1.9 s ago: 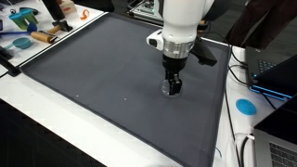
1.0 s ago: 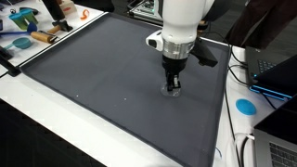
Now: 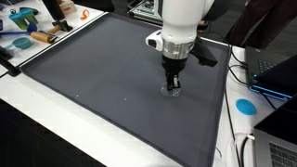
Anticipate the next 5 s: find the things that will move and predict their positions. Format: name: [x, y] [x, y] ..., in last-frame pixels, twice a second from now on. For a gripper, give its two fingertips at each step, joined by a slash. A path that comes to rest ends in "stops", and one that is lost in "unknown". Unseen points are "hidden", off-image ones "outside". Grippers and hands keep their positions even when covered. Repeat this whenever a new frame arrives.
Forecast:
gripper: [169, 88]/[169, 90] [167, 82]/[171, 94] [166, 77]/[173, 94] [166, 72]/[175, 90] [168, 67]/[181, 86] [174, 63]/[191, 82] [178, 59]/[197, 76] [180, 55]/[199, 72] [177, 52]/[197, 67] [170, 51]/[193, 62] [156, 52]/[181, 58]

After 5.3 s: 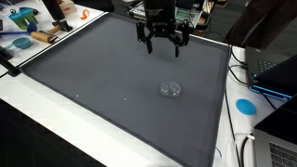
gripper: [151, 53]/[176, 56] [151, 58]/[176, 58] [149, 67]/[175, 67] [152, 71]/[179, 70] [164, 66]/[195, 66] [172, 64]/[205, 70] [171, 60]/[201, 70] [173, 59]/[201, 71] [175, 59]/[204, 71] [174, 59]/[203, 71] [168, 58]/[196, 67]

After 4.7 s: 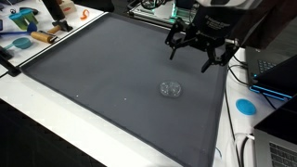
gripper: [171, 59]/[200, 70] [166, 57]/[194, 65] [162, 55]/[188, 61] [162, 55]/[188, 60] [162, 55]/[188, 62] [166, 60]/[186, 74] [167, 66]/[184, 82] [165, 74]/[181, 90] [164, 77]/[179, 91] [164, 80]/[177, 92] [168, 86]/[172, 90]

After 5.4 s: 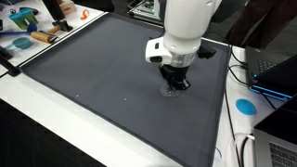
gripper: [170, 88]/[171, 89] [170, 88]/[170, 88] [169, 87]/[171, 89] [164, 83]/[176, 93] [162, 80]/[180, 93] [163, 73]/[185, 85] [166, 57]/[193, 66] [167, 41]/[198, 46] [162, 34]/[192, 35] [156, 37]/[185, 33] [151, 41]/[178, 35]

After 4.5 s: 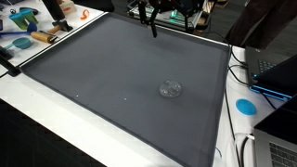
gripper: [156, 37]/[185, 33] [151, 41]/[177, 36] [150, 43]/[175, 38] [152, 43]/[178, 37] [158, 42]/[187, 38] [165, 46]/[195, 50] [172, 51]/[201, 59] [178, 55]/[205, 64] [185, 54]/[208, 63] [187, 54]/[208, 62] [188, 55]/[208, 63]

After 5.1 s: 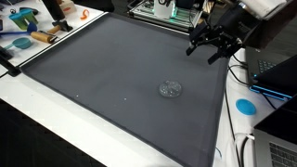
gripper: [188, 54]/[208, 63] [188, 54]/[207, 62] [184, 56]/[206, 64] [176, 57]/[202, 66] [166, 56]/[194, 66] [161, 55]/[189, 65] [162, 58]/[189, 65] [163, 71]/[187, 70] [167, 78]/[186, 70] [166, 82]/[184, 73] [164, 87]/[182, 79]

